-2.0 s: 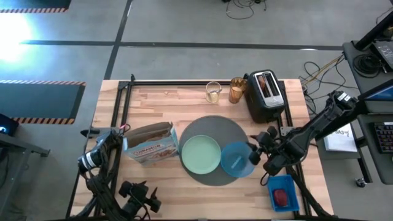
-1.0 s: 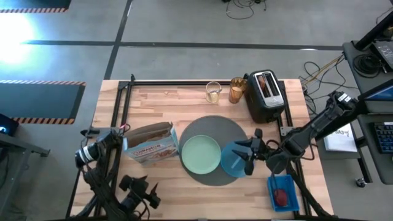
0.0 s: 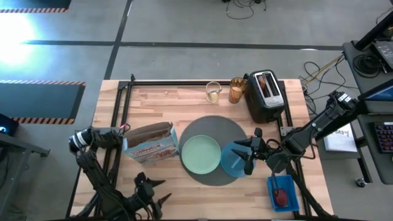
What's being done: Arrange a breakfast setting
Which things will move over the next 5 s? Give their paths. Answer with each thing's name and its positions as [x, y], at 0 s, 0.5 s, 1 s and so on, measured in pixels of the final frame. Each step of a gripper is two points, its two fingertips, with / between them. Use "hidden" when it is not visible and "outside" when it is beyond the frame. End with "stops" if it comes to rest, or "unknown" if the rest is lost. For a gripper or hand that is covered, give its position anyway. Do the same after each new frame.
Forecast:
robot's left gripper: [166, 181]/[172, 192] [169, 175]/[173, 187] [163, 168]/[166, 176] [155, 176]/[160, 183] [145, 173]/[152, 179] [138, 184]/[144, 190] [138, 181]/[138, 181] [125, 172]/[125, 172] [129, 160]/[129, 160] [147, 168]/[147, 168] [151, 180]/[151, 180]

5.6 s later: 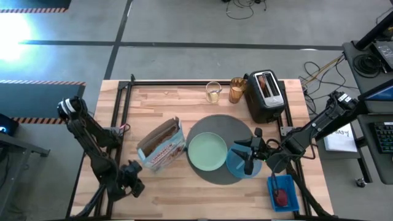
robot's left gripper: [142, 184]/[144, 187] [146, 182]/[150, 188] [138, 171]/[144, 177] [145, 163]/[151, 170] [139, 160]/[152, 170] [143, 159]/[154, 171] [146, 155]/[156, 167] [146, 153]/[157, 165] stops

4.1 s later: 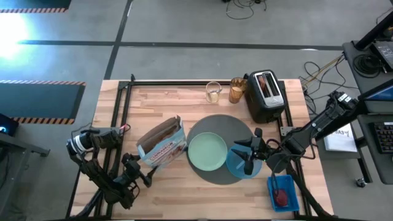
blue cereal box: [163, 144] [162, 143] [162, 144] [162, 144] [161, 142] [163, 145] [168, 155] [173, 165] [170, 162] stops
robot's left gripper: [147, 154]/[158, 165] [148, 154]/[158, 166] [150, 154]/[159, 163] [152, 157]/[157, 162] [152, 157]/[156, 161] [151, 161]/[154, 164] [151, 174]/[154, 177] [153, 182]/[156, 186] stops
robot's right gripper: [231, 149]/[234, 142] [231, 149]/[234, 142] [231, 149]/[234, 142] [231, 149]/[234, 142] [231, 149]/[234, 142] [231, 149]/[234, 142] [231, 149]/[234, 142] [231, 158]/[232, 151] [230, 157]/[231, 150] [228, 156]/[229, 150] [225, 153]/[226, 148]

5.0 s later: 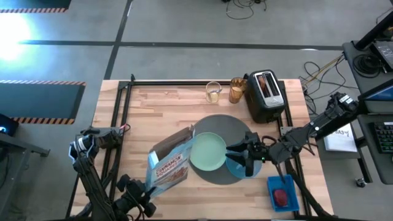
blue cereal box: [170, 162] [170, 162] [170, 162] [170, 162] [170, 164] [170, 168] [170, 171] [170, 173] [170, 174] [166, 185] [166, 188]
light green plate: [208, 152] [208, 152] [208, 152] [208, 152] [206, 152] [204, 153] [202, 154] [201, 155] [201, 155] [201, 154] [196, 145]
blue bowl: [244, 161] [244, 161] [244, 161] [244, 161] [243, 159] [241, 156] [238, 153] [238, 152] [238, 152] [238, 152] [232, 146]
round gray placemat: [220, 149] [220, 149] [220, 149] [220, 149] [219, 149] [216, 149] [213, 149] [212, 148] [212, 148] [212, 148] [208, 141]
robot's left gripper: [152, 182]/[155, 186] [152, 182]/[155, 186] [152, 183]/[155, 186] [152, 183]/[155, 186] [151, 183]/[155, 187] [150, 184]/[153, 188] [152, 189]/[154, 193] [154, 193]/[156, 197] [152, 194]/[155, 199] [149, 204]/[151, 209] [149, 207]/[151, 211]
robot's right gripper: [225, 153]/[226, 148] [225, 147]/[227, 141] [241, 139]/[244, 136] [237, 126]/[237, 125] [231, 129]/[231, 129] [226, 131]/[226, 131] [216, 130]/[216, 130] [206, 121]/[206, 121] [211, 136]/[211, 136] [206, 151]/[206, 151] [202, 146]/[202, 146]

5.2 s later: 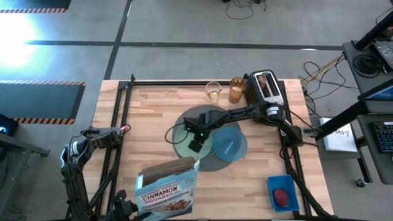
blue cereal box: [166, 189] [169, 190] [173, 187] [187, 174] [201, 167] [201, 163] [197, 163] [196, 162] [197, 158] [199, 154] [201, 154]
robot's left gripper: [149, 207]/[151, 212] [148, 209]/[149, 214] [150, 203]/[152, 207] [161, 185]/[163, 189] [168, 176]/[170, 181] [171, 172]/[173, 176] [168, 173]/[170, 177] [172, 167]/[174, 171] [173, 163]/[176, 166] [176, 158]/[178, 160] [179, 154]/[182, 155]
robot's right gripper: [200, 140]/[200, 140] [200, 127]/[200, 127] [207, 121]/[209, 117] [221, 124]/[224, 117] [234, 113]/[237, 106] [245, 107]/[247, 100] [246, 122]/[249, 116] [241, 132]/[243, 126] [242, 141]/[243, 136] [245, 142]/[246, 137] [250, 139]/[251, 136]

